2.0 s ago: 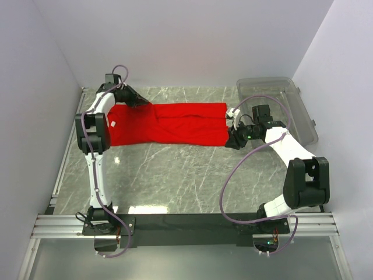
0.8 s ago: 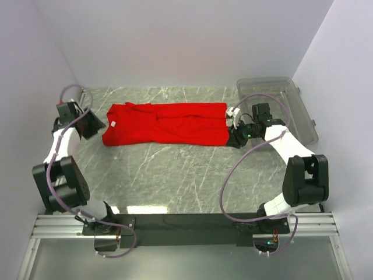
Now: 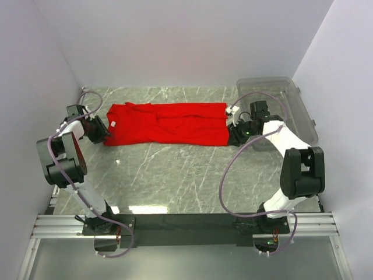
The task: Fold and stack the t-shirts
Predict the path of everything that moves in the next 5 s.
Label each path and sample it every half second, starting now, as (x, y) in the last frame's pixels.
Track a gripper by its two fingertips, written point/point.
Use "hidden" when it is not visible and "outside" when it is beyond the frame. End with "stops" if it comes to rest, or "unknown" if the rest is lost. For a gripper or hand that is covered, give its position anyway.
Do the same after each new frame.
robot's left gripper: (107, 139)/(112, 135) (110, 139)/(113, 137) (112, 138)/(112, 138) (112, 138)/(112, 138) (111, 136)/(111, 136) (109, 135)/(109, 135) (106, 139)/(106, 139) (103, 143)/(103, 143) (104, 148)/(104, 148) (103, 153)/(107, 150) (103, 146)/(109, 141)
robot's right gripper: (227, 144)/(230, 140) (228, 135)/(231, 132) (225, 133)/(229, 131) (223, 128)/(228, 125) (225, 128)/(226, 127) (225, 127)/(225, 127) (226, 124)/(226, 124) stops

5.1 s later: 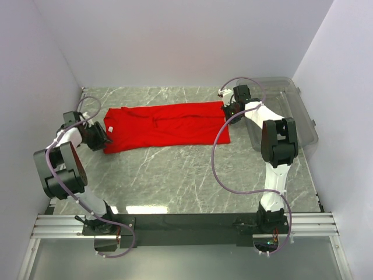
robot's left gripper: (107, 146)/(113, 142) (104, 145)/(110, 143) (108, 148)/(111, 147) (107, 148)/(107, 148) (107, 148)/(107, 148) (108, 156)/(108, 156) (104, 159)/(104, 159) (102, 152)/(102, 152) (94, 153)/(98, 152) (101, 153)/(106, 151) (104, 162)/(109, 158)

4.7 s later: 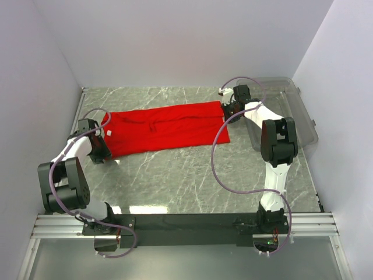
red t-shirt: (164, 129) (163, 129) (160, 130) (156, 132) stops
robot's left gripper: (104, 161)/(110, 158) (105, 161)/(108, 159) (101, 157)/(101, 156) (89, 159)/(95, 157) (94, 132)/(102, 128) (124, 124)/(129, 119) (137, 112)/(142, 108) (138, 117)/(143, 114) (134, 113)/(139, 111) (132, 113)/(138, 111) (134, 120)/(138, 118)
robot's right gripper: (225, 121)/(226, 121) (225, 121)/(226, 121) (225, 121)/(226, 121) (225, 121)/(226, 121) (209, 125)/(212, 122) (198, 128)/(200, 125) (199, 133)/(202, 130) stops

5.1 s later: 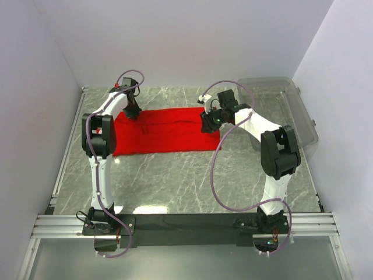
robot's left gripper: (136, 118)/(136, 118) (138, 114)/(138, 114) (143, 111)/(143, 111) (132, 107)/(140, 104) (88, 141)/(101, 127) (100, 165)/(104, 152) (99, 161)/(102, 149) (98, 156)/(99, 153) (99, 154)/(99, 153) (96, 153)/(96, 152) (93, 145)/(94, 145)
robot's right gripper: (201, 131)/(204, 128) (201, 131)/(204, 128) (201, 131)/(204, 128) (202, 131)/(205, 128) (215, 129)/(217, 123) (213, 136)/(214, 129) (213, 139)/(214, 133) (215, 140)/(216, 133) (214, 155)/(213, 149) (213, 150)/(213, 149) (218, 160)/(218, 160)

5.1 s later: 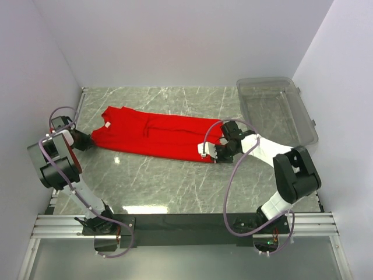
red t-shirt: (157, 135) (160, 143) (159, 145) (158, 148) (157, 148) (157, 148) (157, 148) (157, 148) (158, 147) (175, 140) (180, 138)
robot's left gripper: (94, 144)/(94, 143) (98, 133)/(98, 132) (82, 121)/(88, 114) (75, 130)/(85, 118) (93, 152)/(101, 140) (98, 152)/(103, 140) (98, 154)/(103, 142) (100, 156)/(105, 145) (100, 158)/(106, 146) (101, 157)/(106, 145) (117, 159)/(122, 148)
robot's right gripper: (218, 162)/(218, 162) (206, 187)/(206, 187) (192, 189)/(190, 179) (168, 129)/(174, 124) (165, 120)/(174, 117) (159, 115)/(168, 113) (157, 120)/(167, 121) (153, 125)/(160, 126) (161, 124)/(161, 124) (182, 116)/(182, 116) (189, 112)/(196, 115)

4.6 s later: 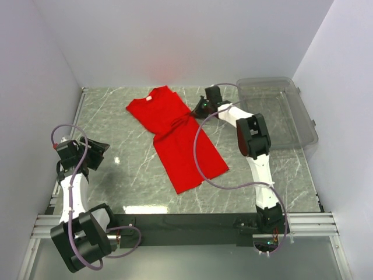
red t-shirt: (179, 138) (180, 138) (182, 138) (183, 138) (179, 151) (178, 154) stops
robot's left gripper: (103, 157)/(108, 145) (129, 163)/(134, 153) (166, 179)/(173, 170) (185, 182)/(185, 182) (171, 202)/(171, 202) (160, 204)/(168, 195) (157, 217)/(166, 209) (162, 218)/(169, 211) (163, 218)/(166, 214) (163, 218)/(168, 213) (170, 204)/(175, 200)
robot's right gripper: (190, 115)/(190, 115) (190, 111)/(199, 112) (202, 126)/(210, 119) (213, 127)/(221, 119) (212, 132)/(220, 124) (224, 174)/(221, 155) (231, 205)/(219, 191) (223, 199)/(214, 187) (223, 202)/(215, 190) stops

